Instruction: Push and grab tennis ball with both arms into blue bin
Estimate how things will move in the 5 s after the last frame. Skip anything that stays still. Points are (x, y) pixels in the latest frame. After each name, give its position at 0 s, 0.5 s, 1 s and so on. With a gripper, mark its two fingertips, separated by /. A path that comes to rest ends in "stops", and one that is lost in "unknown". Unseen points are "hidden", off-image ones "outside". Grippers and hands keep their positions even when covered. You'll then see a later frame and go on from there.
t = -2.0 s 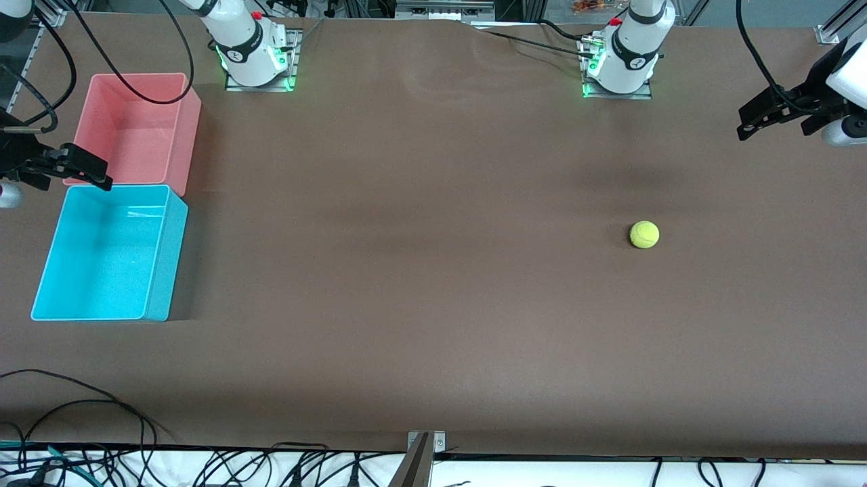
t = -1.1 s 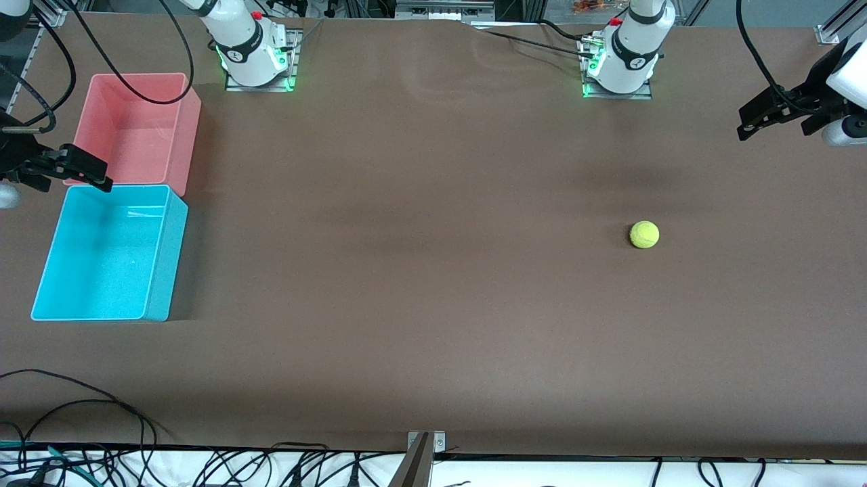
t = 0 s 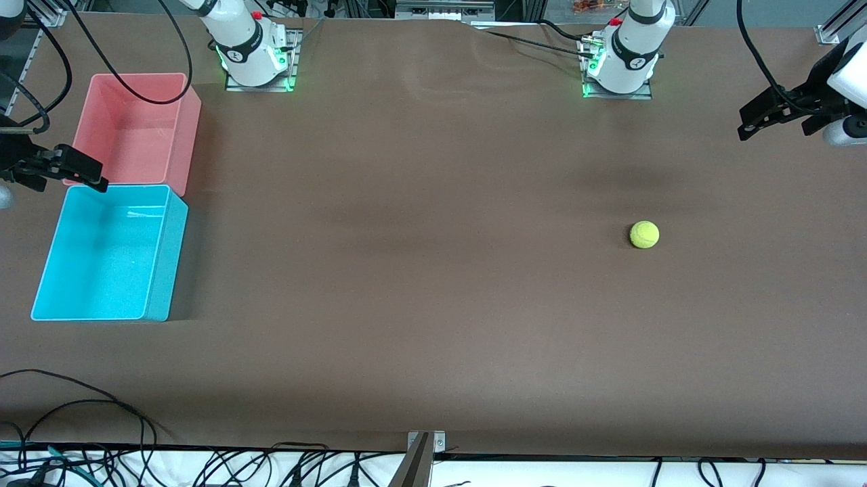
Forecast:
robot's left gripper: (743, 133)/(802, 129) (740, 138)/(799, 134) (738, 142)/(796, 137) (737, 140)/(795, 136) (730, 135)/(788, 132) (725, 134)/(782, 131) (734, 135)/(792, 131) (736, 141)/(792, 136) (742, 167)/(798, 160) (735, 172)/(790, 166) (713, 201)/(763, 196)

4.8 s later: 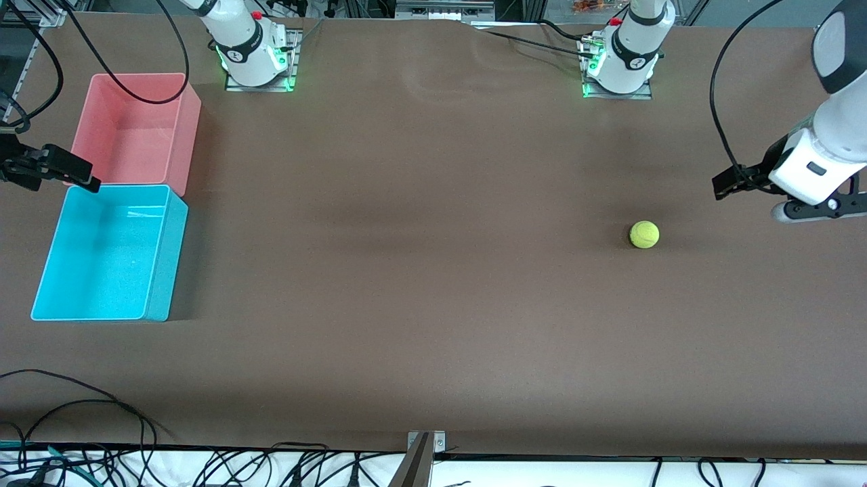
yellow tennis ball: (645, 234) (645, 234) (645, 234) (645, 234) (645, 234) (645, 234) (645, 234) (645, 234) (645, 234) (620, 235) (560, 237)
robot's left gripper: (719, 192)/(770, 187) (701, 214)/(747, 209) (685, 224)/(722, 221) (699, 221)/(704, 223) (709, 229)/(709, 229) (691, 242)/(692, 242) (683, 244)/(683, 244) (676, 239)/(676, 239) (670, 237)/(670, 238) (648, 236)/(648, 236) (598, 239)/(598, 240)

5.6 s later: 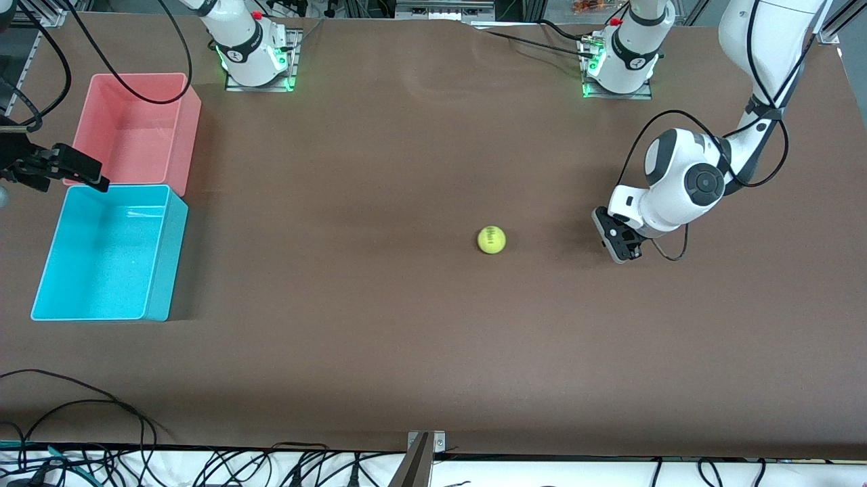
yellow tennis ball: (492, 239) (436, 238) (387, 236) (352, 235) (331, 234) (325, 235) (325, 235) hidden hidden hidden hidden
robot's left gripper: (607, 243)/(607, 243) (645, 239)/(651, 247) (659, 217)/(684, 248) (695, 202)/(733, 232) (724, 161)/(777, 181) (747, 125)/(809, 130) (736, 135)/(795, 136) stops
robot's right gripper: (49, 186)/(104, 187) (95, 199)/(145, 197) (138, 218)/(183, 216) (177, 223)/(219, 222) (248, 229)/(289, 231) (281, 232)/(320, 234) (290, 230)/(329, 231) (307, 237)/(343, 237) (304, 234)/(340, 233) (305, 234)/(332, 233) (300, 237)/(325, 237)

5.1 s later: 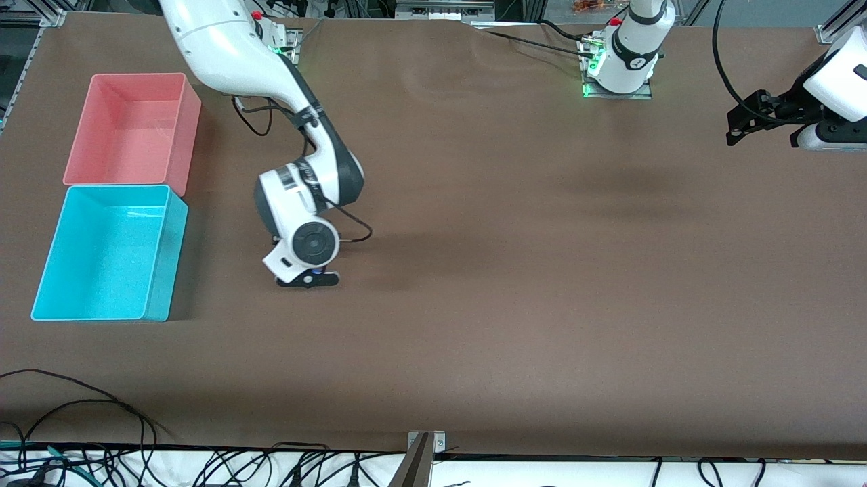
yellow tennis ball: hidden hidden (154, 227) (125, 217) (131, 206) (140, 204) (149, 209) stops
robot's right gripper: (291, 238)/(317, 238) (226, 241)/(256, 244) (168, 229)/(198, 230) (114, 213)/(142, 211) (123, 204)/(148, 203) (133, 203)/(157, 202) (130, 206)/(163, 203) (121, 207)/(156, 203) (58, 216)/(102, 211) (12, 225)/(64, 219) (12, 221)/(66, 218)

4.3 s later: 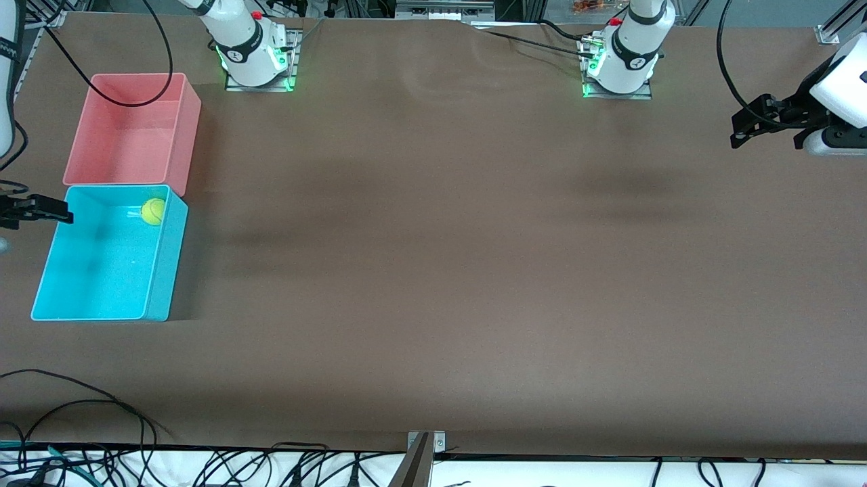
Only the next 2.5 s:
robot's right gripper: (21, 224)/(71, 218) (7, 222)/(61, 216) (27, 224)/(79, 224) (43, 205)/(95, 207) (40, 184)/(93, 186) (46, 175)/(100, 176)

